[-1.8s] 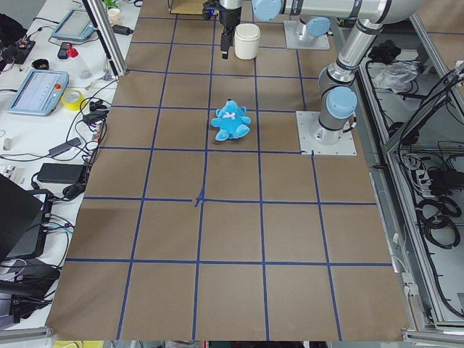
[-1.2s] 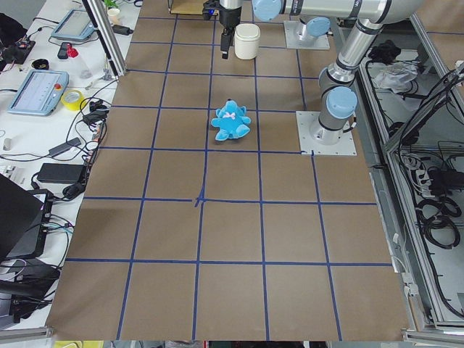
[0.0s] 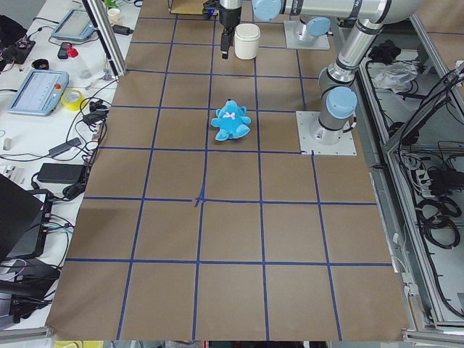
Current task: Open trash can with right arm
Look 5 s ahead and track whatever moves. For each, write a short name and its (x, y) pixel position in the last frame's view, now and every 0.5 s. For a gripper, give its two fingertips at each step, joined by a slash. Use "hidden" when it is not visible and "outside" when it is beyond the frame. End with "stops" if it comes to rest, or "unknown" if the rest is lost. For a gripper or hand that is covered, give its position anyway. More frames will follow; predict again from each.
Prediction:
robot's right gripper: outside (238, 2)/(238, 1) (245, 11)/(245, 11) (250, 18)/(250, 18) (253, 21)/(253, 21) (253, 23)/(253, 23) (253, 24)/(253, 24) (252, 25)/(252, 24) (244, 17)/(244, 15) outside outside

